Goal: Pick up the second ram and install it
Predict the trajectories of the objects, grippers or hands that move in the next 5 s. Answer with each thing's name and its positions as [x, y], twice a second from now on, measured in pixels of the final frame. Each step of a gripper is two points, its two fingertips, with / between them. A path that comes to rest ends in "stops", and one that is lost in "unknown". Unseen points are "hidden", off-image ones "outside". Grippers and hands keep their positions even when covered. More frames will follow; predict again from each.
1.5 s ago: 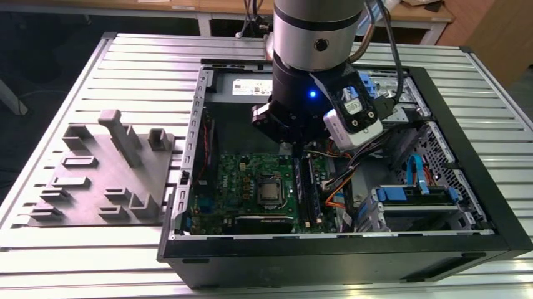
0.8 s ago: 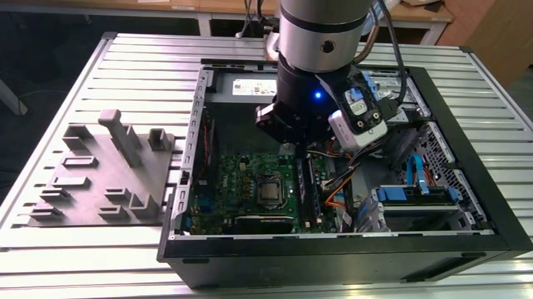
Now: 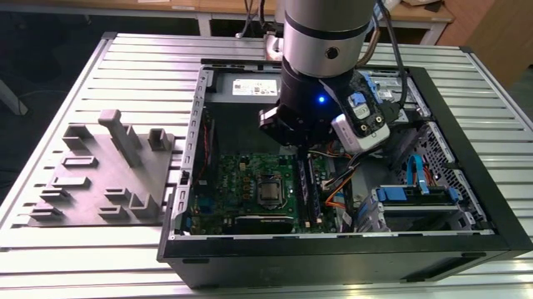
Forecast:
RAM stick: [304, 175] [307, 177] [310, 179] [312, 180] [314, 181] [315, 183] [315, 184] [314, 185] stops
gripper: [303, 161]/[303, 161] [304, 162]/[304, 162] [307, 163]/[307, 163] [312, 163]/[312, 163] [315, 165]/[315, 165] [316, 166]/[316, 166] [315, 166]/[315, 166] [315, 168]/[315, 168] [315, 169]/[315, 169] [314, 171]/[314, 171] [313, 174]/[313, 174]

